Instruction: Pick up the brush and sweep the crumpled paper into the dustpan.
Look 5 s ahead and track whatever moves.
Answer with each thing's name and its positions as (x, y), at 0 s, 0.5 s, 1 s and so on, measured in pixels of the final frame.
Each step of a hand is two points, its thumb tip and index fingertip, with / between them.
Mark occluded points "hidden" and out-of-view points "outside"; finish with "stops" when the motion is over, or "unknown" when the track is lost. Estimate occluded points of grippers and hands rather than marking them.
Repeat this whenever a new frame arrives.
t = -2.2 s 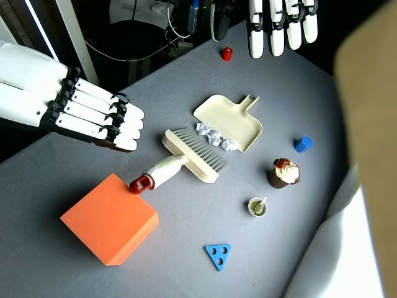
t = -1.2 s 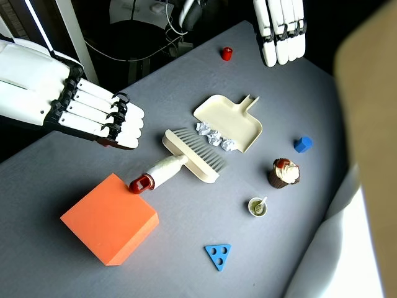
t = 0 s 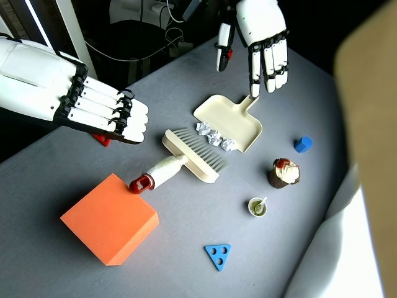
cream dustpan: (229, 122) (229, 122) (229, 122) (229, 122) (226, 118) (221, 113) (220, 112) (222, 116) (225, 119) (230, 122) (235, 125)
left robot hand: (84, 121)/(141, 140) (84, 121)/(141, 140) (84, 121)/(140, 140) (85, 121)/(142, 141) (86, 121)/(143, 142) (86, 122)/(144, 142) (91, 122)/(151, 141) (102, 124)/(165, 135) (114, 130)/(179, 135) (130, 143)/(191, 144) (145, 155)/(203, 152)
right robot hand: (220, 70)/(255, 96) (221, 77)/(254, 101) (221, 84)/(253, 106) (222, 90)/(254, 111) (226, 91)/(252, 109) (231, 92)/(249, 106) (234, 94)/(247, 105) (235, 97)/(249, 108) (238, 100)/(252, 110) (244, 101)/(257, 112) (251, 103)/(263, 113)

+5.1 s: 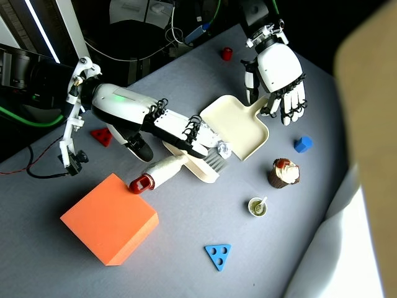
cream brush with red-tipped handle: (183, 160) (183, 160) (184, 161) (183, 160) (179, 157) (180, 155) (181, 154) (184, 149) (192, 140) (199, 141) (209, 141)
orange block: (110, 219) (111, 221) (113, 222) (114, 224) (115, 227) stops
left robot hand: (148, 158)/(205, 154) (151, 164)/(211, 163) (153, 171)/(216, 173) (161, 178)/(209, 179) (174, 186)/(184, 183) (177, 184)/(176, 174) (181, 183)/(168, 165) (185, 178)/(169, 154) (191, 168)/(183, 140) (199, 169)/(194, 141) (211, 169)/(205, 142)

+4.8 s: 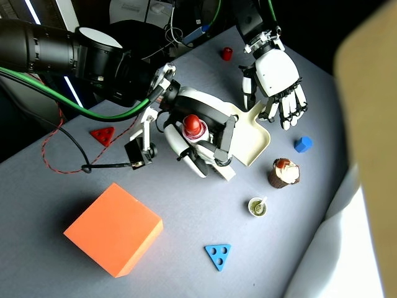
cream brush with red-tipped handle: (203, 146) (217, 133) (227, 122) (223, 122) (223, 127) (233, 117) (208, 118) (175, 122) (156, 122) (159, 118) (156, 136)
left robot hand: (205, 175)/(198, 147) (222, 161)/(214, 135) (235, 149)/(225, 125) (234, 150)/(221, 124) (232, 156)/(220, 131) (242, 143)/(228, 120) (215, 146)/(197, 121) (179, 153)/(156, 125) (157, 153)/(133, 124) (153, 145)/(141, 116) (138, 143)/(203, 139)
right robot hand: (249, 109)/(262, 117) (249, 109)/(262, 117) (250, 109)/(263, 117) (251, 109)/(264, 117) (251, 109)/(263, 117) (251, 109)/(263, 117) (251, 109)/(263, 118) (251, 109)/(263, 118) (249, 109)/(267, 122) (248, 108)/(278, 129) (255, 104)/(284, 125)

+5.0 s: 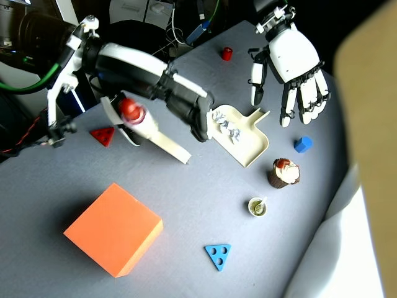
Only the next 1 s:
cream brush with red-tipped handle: (156, 136) (127, 170) (127, 170)
left robot hand: (138, 143)/(203, 139) (133, 129)/(218, 130) (130, 109)/(210, 135)
right robot hand: (255, 104)/(284, 125) (252, 101)/(284, 124) (246, 96)/(277, 120)

